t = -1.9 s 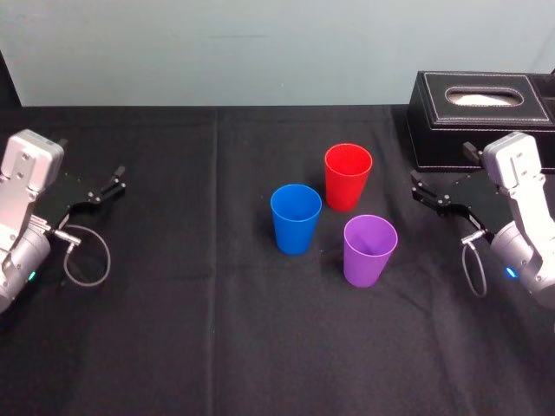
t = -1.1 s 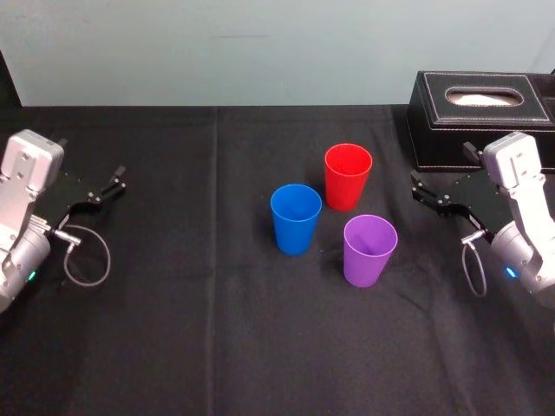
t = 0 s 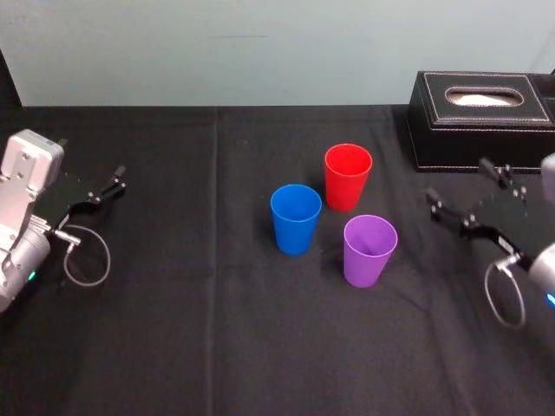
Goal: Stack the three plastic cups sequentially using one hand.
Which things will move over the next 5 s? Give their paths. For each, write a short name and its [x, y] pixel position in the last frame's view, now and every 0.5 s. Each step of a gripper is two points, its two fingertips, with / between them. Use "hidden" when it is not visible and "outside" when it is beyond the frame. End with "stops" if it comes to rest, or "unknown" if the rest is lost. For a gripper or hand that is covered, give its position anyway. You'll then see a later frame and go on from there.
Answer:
purple plastic cup: [369, 250] [369, 250] [369, 250] [369, 249] [369, 248] [369, 248] [369, 247] [374, 231] [380, 186] [373, 138] [361, 124]
robot's right gripper: [430, 187]/[478, 161] [401, 262]/[441, 228] [366, 267]/[405, 232] [349, 253]/[389, 222] [339, 241]/[380, 211] [339, 242]/[379, 212] [339, 241]/[379, 212] [344, 235]/[374, 212] [353, 181]/[386, 158] [345, 122]/[379, 102] [332, 109]/[365, 91]

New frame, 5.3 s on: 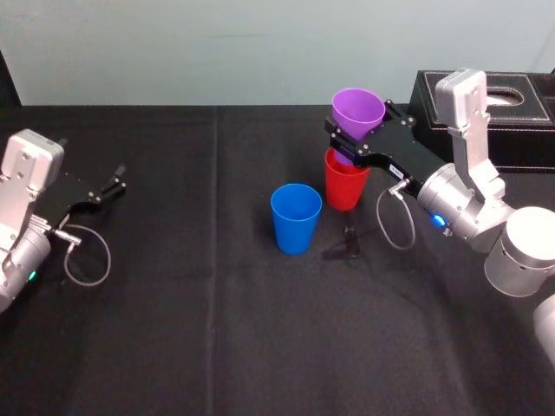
purple plastic cup: [356, 125] [355, 135] [351, 142] [351, 146] [352, 149] [349, 162] [348, 170] stops
robot's right gripper: [328, 116]/[361, 98] [328, 125]/[360, 108] [326, 132]/[357, 114] [327, 136]/[358, 118] [327, 137]/[358, 120] [322, 140]/[364, 117] [333, 135]/[377, 110] [350, 175]/[394, 145] [334, 238]/[374, 202] [303, 248]/[341, 211] [287, 233]/[325, 201]

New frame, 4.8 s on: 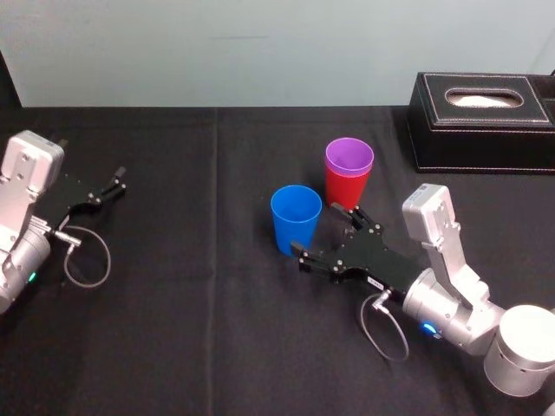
blue plastic cup: [295, 218] [295, 218] [293, 218] [293, 218] [293, 218] [295, 211] [298, 203] [321, 141] [344, 114] [352, 114] [352, 125]
robot's right gripper: [291, 239]/[329, 205] [282, 224]/[321, 193] [271, 218]/[310, 188] [264, 217]/[303, 187] [264, 217]/[303, 187] [268, 213]/[299, 189] [276, 199]/[305, 177] [299, 132]/[330, 112] [323, 103]/[354, 87] [331, 102]/[362, 87] [332, 113]/[363, 98]

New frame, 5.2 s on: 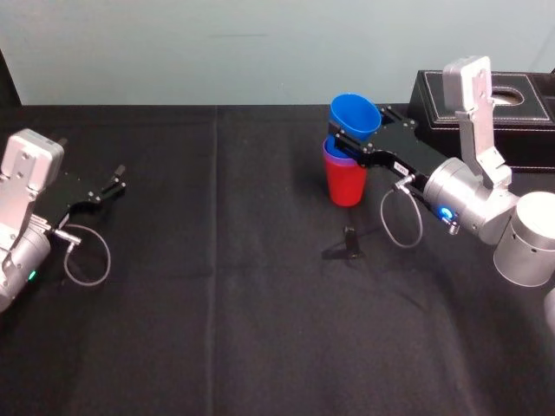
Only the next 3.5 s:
blue plastic cup: [352, 129] [354, 139] [353, 147] [352, 154] [352, 159] [351, 163] stops
robot's right gripper: [332, 120]/[362, 105] [334, 128]/[365, 113] [334, 140]/[364, 124] [333, 144]/[362, 128] [328, 147]/[368, 124] [334, 149]/[376, 127] [361, 180]/[402, 158] [365, 208]/[405, 184]

